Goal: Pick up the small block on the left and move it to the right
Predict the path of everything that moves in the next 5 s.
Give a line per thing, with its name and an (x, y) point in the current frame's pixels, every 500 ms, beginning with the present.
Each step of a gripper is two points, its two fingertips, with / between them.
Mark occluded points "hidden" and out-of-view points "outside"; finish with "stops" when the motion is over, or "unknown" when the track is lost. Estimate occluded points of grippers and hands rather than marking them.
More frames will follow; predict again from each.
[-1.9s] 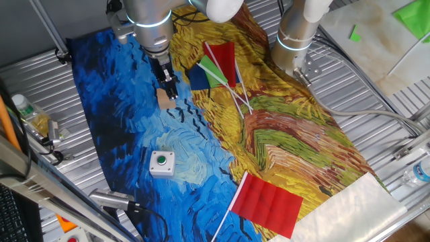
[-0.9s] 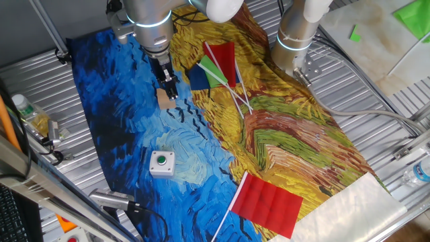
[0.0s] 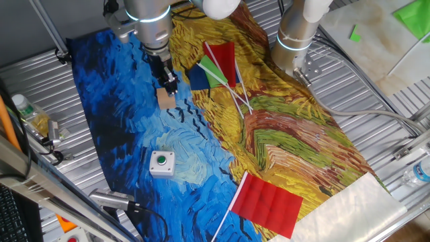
gripper: (171, 96)/(161, 85) (168, 92)/(165, 90) (166, 91)/(166, 91) (166, 91)/(166, 91) (165, 92)/(165, 92) (165, 92)/(165, 92) (165, 92)/(165, 92) (167, 94)/(163, 91) (164, 96)/(156, 90) (163, 96)/(150, 88) (162, 97)/(142, 84)

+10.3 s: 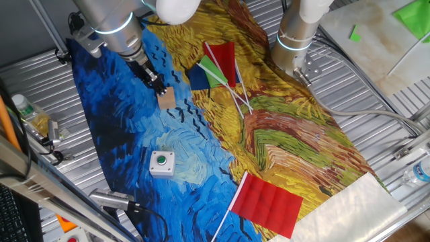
gripper: (162, 95)/(147, 82) (168, 93)/(153, 81) (172, 92)/(159, 80) (175, 97)/(158, 82) (175, 103)/(159, 86) (176, 105)/(159, 88) (175, 106)/(162, 92) stops

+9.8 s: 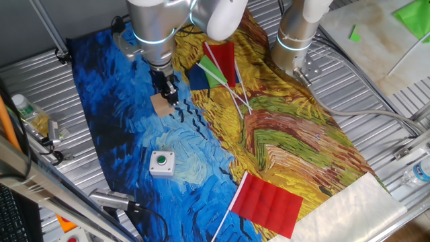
small wooden block: (162, 105) (162, 105) (163, 105) (163, 106) (163, 106) (164, 105) (172, 113) (186, 130) (190, 141) (190, 146) (189, 148)
gripper: (172, 106)/(162, 95) (172, 106)/(161, 96) (174, 105)/(160, 97) (174, 105)/(160, 97) (174, 105)/(160, 97) (174, 104)/(160, 97) (182, 111)/(168, 103) (197, 129)/(184, 118) (201, 143)/(189, 131) (200, 149)/(188, 137) (201, 149)/(189, 137)

